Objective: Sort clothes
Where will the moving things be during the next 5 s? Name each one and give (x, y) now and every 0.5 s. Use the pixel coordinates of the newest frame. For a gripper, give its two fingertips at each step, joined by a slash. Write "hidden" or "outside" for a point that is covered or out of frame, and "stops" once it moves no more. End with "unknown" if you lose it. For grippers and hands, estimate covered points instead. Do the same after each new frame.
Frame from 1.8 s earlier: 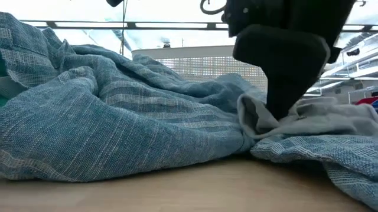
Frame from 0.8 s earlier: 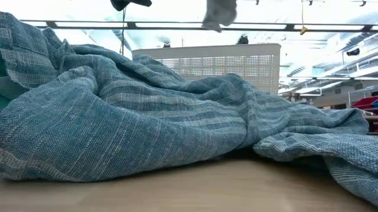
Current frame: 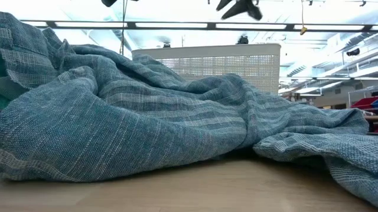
light blue striped shirt: (165, 115) (165, 115) (165, 115) (169, 109) (209, 89) (262, 58) (198, 32) (195, 40) (192, 48) (189, 54) (187, 61)
robot's left gripper: (138, 0)/outside (147, 20)/(144, 12) (158, 60)/(155, 54) (160, 82)/(160, 81) outside outside outside outside (219, 13)/(219, 12) (215, 34)/(218, 27) (187, 6)/outside
robot's right gripper: (218, 8)/(223, 16) outside outside outside outside outside outside (351, 35)/(352, 47) (333, 23)/(334, 34) outside/(336, 11) outside

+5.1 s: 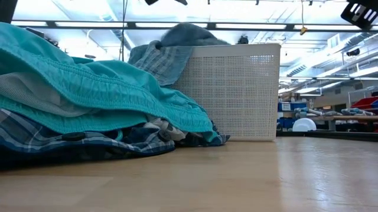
light blue striped shirt: (187, 64) (184, 71) (183, 74) (184, 73) (195, 69) (202, 85) hidden hidden hidden hidden hidden
turquoise shorts: (89, 90) (89, 90) (89, 90) (89, 90) (89, 90) (89, 90) (89, 90) (89, 90) (89, 90) (89, 90) (104, 78)
robot's left gripper: (185, 5)/outside (174, 19)/(179, 15) (158, 36)/(164, 34) (156, 44)/(157, 44) (186, 10)/(186, 10) (208, 41)/(209, 41) (221, 91)/(226, 88) (215, 60)/(220, 55) outside outside (119, 64)/(129, 63)
robot's right gripper: outside outside outside outside outside outside/(324, 9) (313, 6)/(312, 17) (308, 10)/(308, 20) outside/(325, 11) outside/(336, 4) outside

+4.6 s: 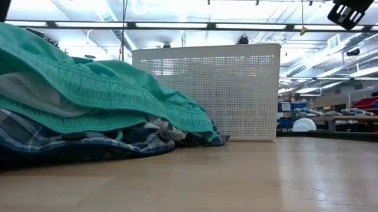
turquoise shorts: (89, 90) (108, 75) (128, 60) (183, 33) (233, 12) (189, 45) (201, 66) hidden hidden hidden hidden
robot's left gripper: outside (122, 80)/(132, 78) (151, 36)/(152, 36) outside outside outside (208, 60)/(208, 60) (213, 107)/(218, 104) (228, 78)/(235, 71) (216, 23)/(223, 15) outside
robot's right gripper: outside/(338, 1) outside outside outside outside outside/(313, 6) outside/(302, 8) (300, 5)/(299, 17) (304, 3)/(302, 15) outside/(314, 9) outside/(293, 3)

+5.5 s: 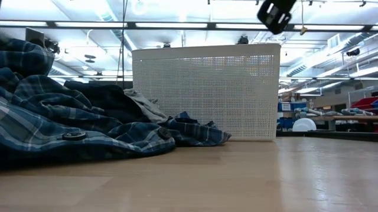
gray sock: (146, 108) (146, 108) (161, 74) (176, 41) (196, 9) (205, 31) (204, 54) hidden hidden hidden hidden
black garment: (115, 105) (115, 105) (116, 104) (116, 104) (117, 104) (117, 103) (118, 89) (147, 64) (175, 38) (185, 44) (194, 50)
robot's left gripper: outside (121, 1)/outside (98, 4)/outside (96, 4)/outside (103, 56)/(102, 53) (98, 101)/(98, 99) (131, 66)/(131, 65) outside outside outside outside
robot's right gripper: outside (174, 8)/(175, 21) (140, 88)/(147, 92) (154, 63)/(154, 64) outside outside (228, 9)/(231, 13) outside outside (300, 2)/(296, 20) (299, 14)/(295, 33)

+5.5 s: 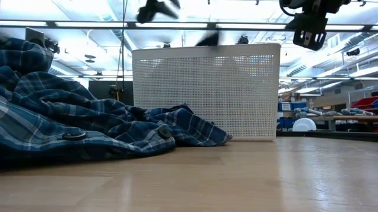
navy plaid shirt: (81, 120) (81, 120) (81, 120) (81, 120) (87, 125) (91, 101) (127, 79) (196, 68) (205, 85) (204, 91) (204, 91)
robot's left gripper: (176, 19)/(181, 11) (136, 4)/outside outside (60, 14)/(58, 0) (12, 114)/(7, 105) outside outside outside outside (207, 64)/(208, 63) (206, 50)/(211, 44)
robot's right gripper: (290, 9)/(287, 28) (290, 10)/(285, 30) outside/(213, 17) outside/(169, 13) outside/(182, 8) outside (297, 0)/(297, 6) (301, 4)/(301, 10) outside/(311, 2) outside/(311, 1) (309, 8)/(310, 15)

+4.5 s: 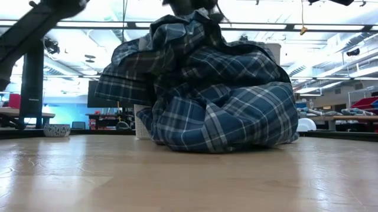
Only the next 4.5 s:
navy plaid shirt: (204, 91) (204, 91) (190, 91) (176, 91) (166, 90) (169, 82) (173, 74) (173, 71) (173, 75) (184, 73)
white perforated laundry basket: (207, 92) (207, 92) (207, 92) (207, 92) (207, 92) (207, 92) (207, 92) (206, 92) (208, 92) (219, 91)
robot's left gripper: (207, 64)/(208, 63) (206, 50)/(211, 44) outside outside outside outside outside outside outside outside
robot's right gripper: outside/(311, 1) (309, 8)/(310, 15) (299, 36)/(300, 58) (223, 102)/(232, 116) (178, 96)/(179, 97) outside outside (194, 14)/(195, 14) (191, 87)/(192, 87) (211, 86)/(212, 87)

